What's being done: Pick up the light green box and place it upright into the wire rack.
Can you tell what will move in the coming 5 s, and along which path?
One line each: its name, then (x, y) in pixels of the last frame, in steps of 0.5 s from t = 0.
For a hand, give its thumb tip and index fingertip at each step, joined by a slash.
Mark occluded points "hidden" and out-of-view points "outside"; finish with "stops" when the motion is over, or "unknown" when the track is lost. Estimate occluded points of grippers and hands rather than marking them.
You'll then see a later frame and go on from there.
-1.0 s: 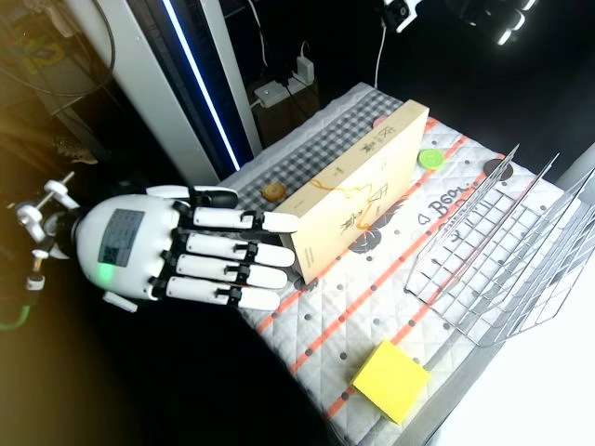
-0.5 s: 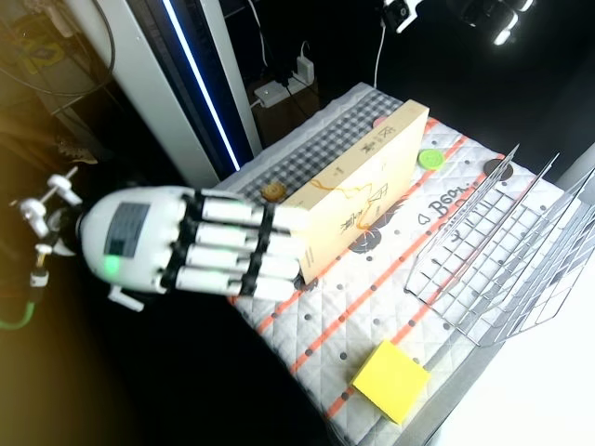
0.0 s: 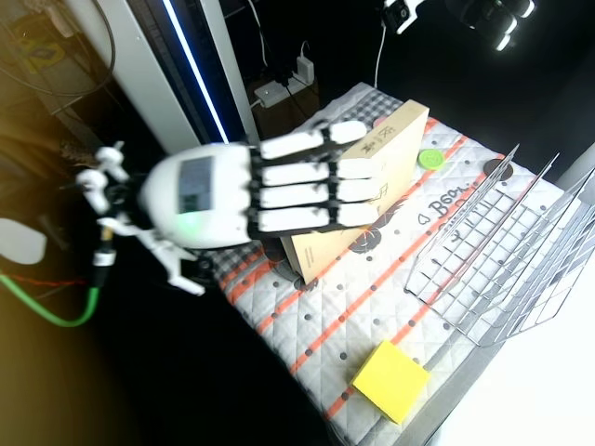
pale flat box with calligraphy: (353, 190) (353, 190) (354, 190) (354, 192) (363, 180) (379, 161) (406, 140) (435, 119) (457, 135) (480, 151) (481, 162)
left robot hand: (299, 159)/(365, 130) (334, 171)/(403, 153) (342, 178)/(401, 171) (339, 182)/(381, 191) (347, 167)/(388, 179) (358, 142)/(405, 156) (388, 113)/(439, 127) (421, 85)/(478, 97) (449, 107)/(502, 122) (476, 129)/(526, 147) (478, 144)/(521, 161)
right robot hand: (468, 24)/(499, 48) (468, 26)/(499, 50) (468, 27)/(498, 53) (468, 29)/(497, 54) (467, 29)/(496, 53) (467, 29)/(497, 54) (468, 29)/(497, 54) (468, 29)/(497, 54) (467, 31)/(496, 56) (467, 33)/(496, 58) (466, 35)/(494, 60)

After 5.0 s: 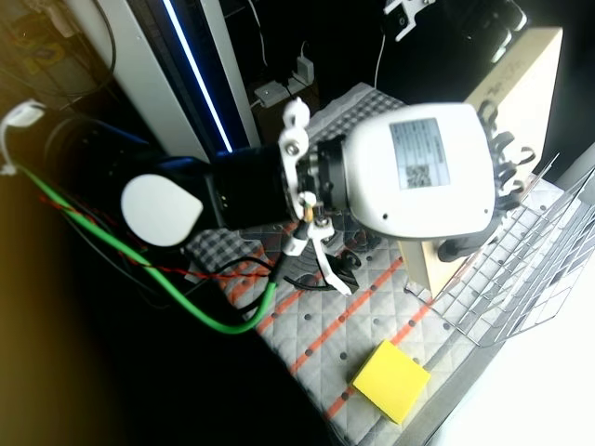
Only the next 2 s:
pale flat box with calligraphy: (481, 162) (476, 179) (478, 192) (481, 205) (483, 217)
left robot hand: (478, 144)/(521, 161) (475, 164)/(513, 181) (464, 156)/(537, 170) (453, 148)/(561, 158) (443, 140)/(585, 147)

